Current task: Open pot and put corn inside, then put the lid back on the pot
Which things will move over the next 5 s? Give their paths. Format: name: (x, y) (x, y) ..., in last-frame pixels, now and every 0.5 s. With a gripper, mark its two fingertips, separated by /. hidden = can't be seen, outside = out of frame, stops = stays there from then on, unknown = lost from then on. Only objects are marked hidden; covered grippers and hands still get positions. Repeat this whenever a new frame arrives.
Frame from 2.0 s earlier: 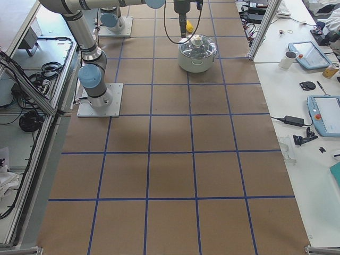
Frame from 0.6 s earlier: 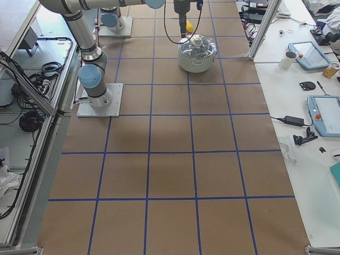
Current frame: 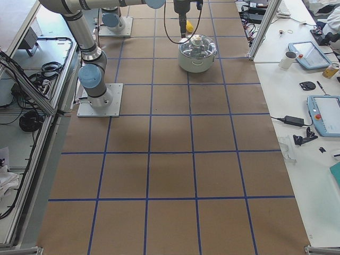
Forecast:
glass pot lid: (197, 46) (197, 46) (197, 46) (197, 46) (197, 46) (197, 46) (197, 46) (197, 46) (198, 45) (193, 44) (187, 44)
robot's left gripper: outside outside (200, 3)/(192, 7) (196, 11)/(188, 15) (194, 14)/(186, 17) (193, 17)/(185, 20) (192, 20)/(184, 23) (190, 24)/(183, 26) (190, 26)/(183, 28) (189, 27)/(185, 28) (190, 26)/(188, 27)
robot's right gripper: (184, 28)/(184, 38) (183, 29)/(185, 39) (182, 30)/(184, 40) (183, 31)/(184, 41) (196, 30)/(198, 40) (202, 31)/(202, 40) (198, 37)/(199, 46) (198, 39)/(199, 46) (199, 40)/(199, 44) (199, 35)/(199, 39) (187, 34)/(188, 39)

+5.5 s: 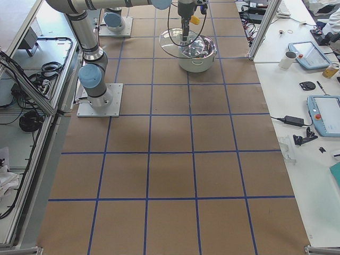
yellow corn cob: (193, 19) (196, 20) (199, 21) (201, 23) (200, 32) (200, 39) (199, 41) (199, 43) (198, 47) (197, 53) (197, 54)
robot's left gripper: (191, 21)/(189, 22) (193, 19)/(191, 21) (196, 17)/(196, 19) (201, 24)/(202, 26) (201, 35)/(202, 38) (200, 39)/(201, 42) (201, 42)/(202, 44) (201, 43)/(201, 45) (201, 45)/(202, 49) (200, 43)/(201, 49) (201, 36)/(202, 42)

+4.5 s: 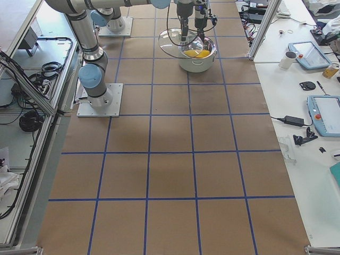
glass pot lid: (181, 43) (182, 43) (186, 42) (195, 40) (197, 41) (198, 42) (198, 44) stops
robot's left gripper: (200, 43)/(201, 48) (201, 35)/(203, 41) (201, 23)/(203, 29) (202, 6)/(204, 11) outside outside outside outside stops
robot's right gripper: (183, 36)/(184, 41) (183, 35)/(184, 41) (188, 35)/(188, 40) (197, 34)/(198, 39) (202, 34)/(202, 39) (202, 36)/(202, 40) (200, 38)/(200, 43) (200, 39)/(200, 43) stops

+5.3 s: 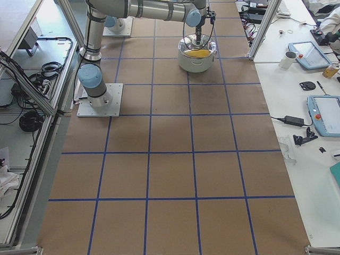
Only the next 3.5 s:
robot's right gripper: (198, 41)/(198, 46) (198, 41)/(198, 45) (198, 40)/(198, 46) (199, 32)/(199, 41) (190, 29)/(192, 38) (182, 30)/(183, 40) stops

